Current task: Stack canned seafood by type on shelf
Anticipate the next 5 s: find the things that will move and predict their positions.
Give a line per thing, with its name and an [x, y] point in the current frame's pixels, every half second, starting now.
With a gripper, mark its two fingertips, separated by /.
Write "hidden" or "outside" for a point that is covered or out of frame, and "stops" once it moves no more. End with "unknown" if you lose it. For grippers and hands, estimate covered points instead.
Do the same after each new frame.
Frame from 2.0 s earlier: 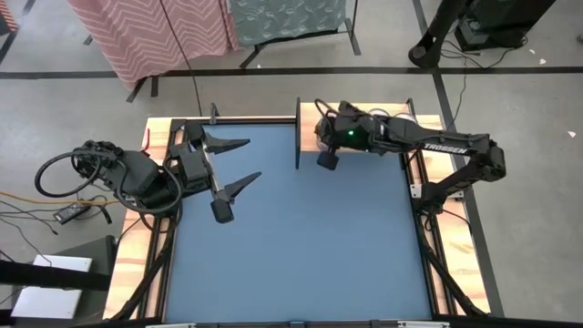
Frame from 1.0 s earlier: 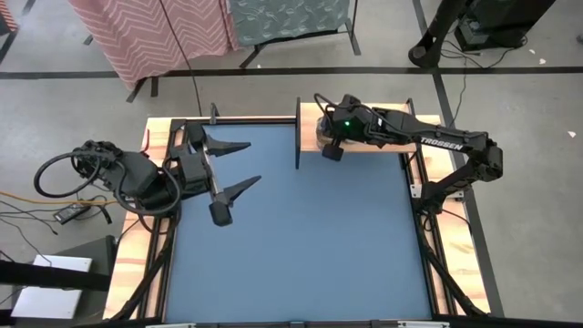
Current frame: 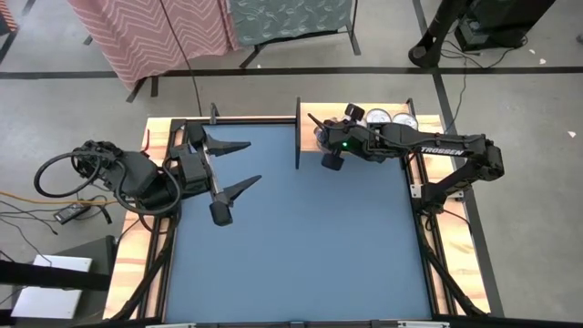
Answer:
robot's left gripper: [250, 144]/[260, 175] [250, 144]/[260, 175] [250, 144]/[260, 175] [250, 144]/[260, 175] [250, 143]/[261, 176] [262, 117]/[263, 139] [296, 124]/[283, 138] [254, 89]/[260, 116] [250, 100]/[255, 125] [281, 109]/[286, 133] [321, 126]/[329, 146]
robot's right gripper: [327, 130]/[327, 130] [332, 132]/[332, 132] [337, 134]/[337, 134] [336, 132]/[337, 131] [333, 140]/[337, 129] [345, 118]/[355, 99] [354, 109]/[364, 94] [344, 160]/[344, 143] [333, 136]/[331, 119] [350, 87]/[358, 73] [415, 70]/[428, 55]

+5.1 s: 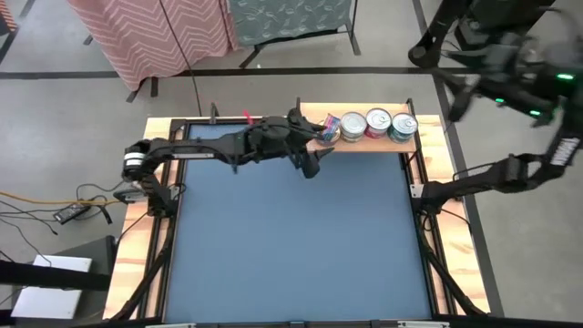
robot's left gripper: [325, 126]/[333, 146] [322, 116]/[331, 134] [323, 115]/[333, 133] [326, 119]/[337, 135] [324, 117]/[336, 132] [325, 118]/[334, 128] [329, 119]/[336, 128] [323, 119]/[328, 132] [325, 123]/[328, 136] [327, 130]/[329, 142] [326, 131]/[328, 144]
robot's right gripper: [428, 71]/[440, 55] [461, 74]/[473, 57] [442, 73]/[454, 54] [445, 71]/[457, 52] [446, 70]/[458, 51] [448, 71]/[461, 51] [454, 72]/[467, 52] [455, 78]/[467, 59] [455, 79]/[466, 60] [454, 82]/[465, 63] [453, 83]/[463, 65]

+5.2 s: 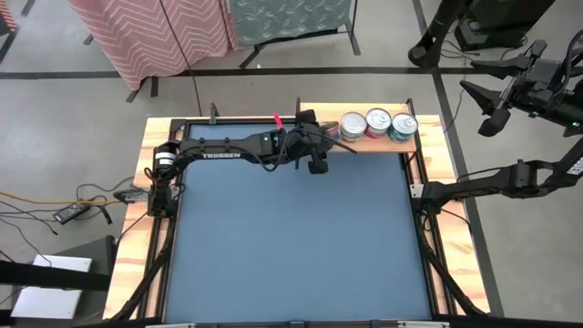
robot's left gripper: [327, 131]/[330, 144] [325, 133]/[327, 147] [323, 133]/[323, 145] [324, 135]/[322, 148] [322, 132]/[320, 148] [325, 134]/[324, 151] [325, 124]/[326, 141] [334, 120]/[337, 138] [289, 96]/[295, 106] [236, 125]/[236, 125] [209, 162]/[209, 162]
robot's right gripper: [453, 84]/[463, 65] [452, 87]/[461, 67] [452, 88]/[460, 69] [452, 89]/[460, 70] [452, 90]/[460, 71] [456, 90]/[463, 71] [455, 94]/[461, 75] [454, 95]/[461, 76] [516, 92]/[517, 90] [546, 146]/[546, 146] [494, 194]/[494, 194]

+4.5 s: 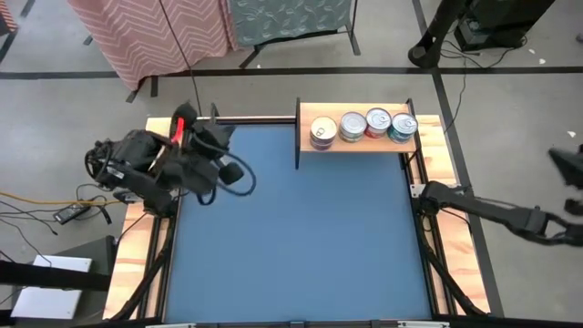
robot's left gripper: [236, 125]/[236, 125] [209, 162]/[209, 162] [212, 180]/[212, 180] [220, 196]/[220, 196] [222, 203]/[222, 203] [223, 201]/[224, 201] [224, 195]/[224, 195] [223, 193]/[224, 193] [224, 192]/[224, 192] [206, 180]/[206, 180] [206, 228]/[206, 228]
robot's right gripper: [546, 146]/[546, 146] [494, 194]/[494, 194] [488, 207]/[488, 207] [480, 245]/[480, 245] [449, 215]/[449, 215] [406, 168]/[406, 168] [408, 129]/[408, 129] [406, 127]/[406, 127] [381, 143]/[381, 142] [377, 151]/[377, 151] [376, 154]/[376, 154]

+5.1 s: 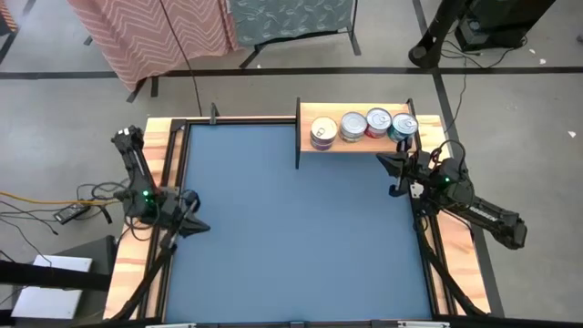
robot's left gripper: [208, 230]/[207, 230] [199, 244]/[199, 244] [208, 239]/[208, 240] [216, 234]/[216, 235] [205, 255]/[205, 255] [196, 266]/[196, 266] [171, 267]/[171, 267] [202, 221]/[202, 222] [206, 202]/[206, 202] [223, 193]/[223, 194] [224, 198]/[224, 198]
robot's right gripper: [376, 154]/[376, 154] [375, 175]/[375, 175] [393, 217]/[392, 216] [373, 211]/[373, 211] [369, 214]/[369, 213] [370, 219]/[370, 218] [374, 224]/[374, 223] [375, 222]/[375, 222] [374, 220]/[374, 220] [374, 220]/[374, 220] [367, 210]/[367, 210]

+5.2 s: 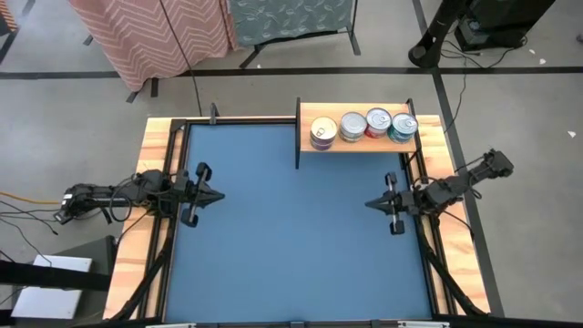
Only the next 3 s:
robot's left gripper: [224, 198]/[224, 198] [224, 193]/[224, 194] [227, 185]/[227, 185] stops
robot's right gripper: [365, 204]/[365, 204] [361, 199]/[361, 198] [359, 191]/[358, 190] stops

